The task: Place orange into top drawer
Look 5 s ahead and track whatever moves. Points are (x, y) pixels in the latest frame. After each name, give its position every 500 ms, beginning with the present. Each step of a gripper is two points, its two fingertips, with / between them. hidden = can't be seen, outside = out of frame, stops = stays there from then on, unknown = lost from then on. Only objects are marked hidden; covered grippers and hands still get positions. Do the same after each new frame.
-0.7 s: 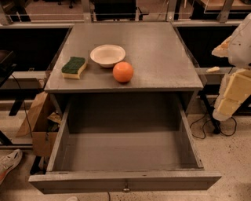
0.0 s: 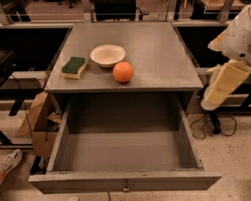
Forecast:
robot gripper with cream fingers: (207, 107)/(213, 78) (185, 86)/(194, 60) (163, 64)/(174, 43) (151, 68)/(163, 48) (123, 75)/(137, 57) (123, 71)/(136, 54) (124, 75)/(136, 58) (121, 78)/(133, 61) (118, 82)/(129, 65) (107, 84)/(119, 66) (104, 82)/(114, 67)

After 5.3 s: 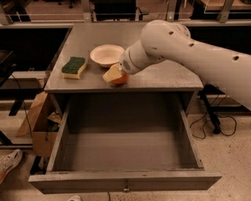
orange: (119, 74) (128, 72) (143, 70) (143, 76) (129, 90) (120, 99) (110, 102) (85, 118) (72, 131) (77, 133) (82, 137)
robot gripper with cream fingers: (105, 79)/(113, 68) (115, 77)/(122, 66) (129, 76)/(136, 64) (130, 84)/(137, 70) (118, 99)/(123, 83) (110, 109)/(114, 92) (100, 114)/(104, 95) (77, 133)/(81, 113) (67, 145)/(72, 126) (72, 146)/(76, 128) (77, 149)/(81, 133)

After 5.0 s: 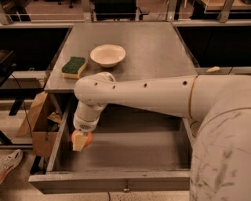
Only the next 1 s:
orange: (82, 137) (86, 139) (87, 139)
robot gripper with cream fingers: (77, 149)/(81, 133) (81, 150)/(85, 134) (82, 151)/(87, 133)

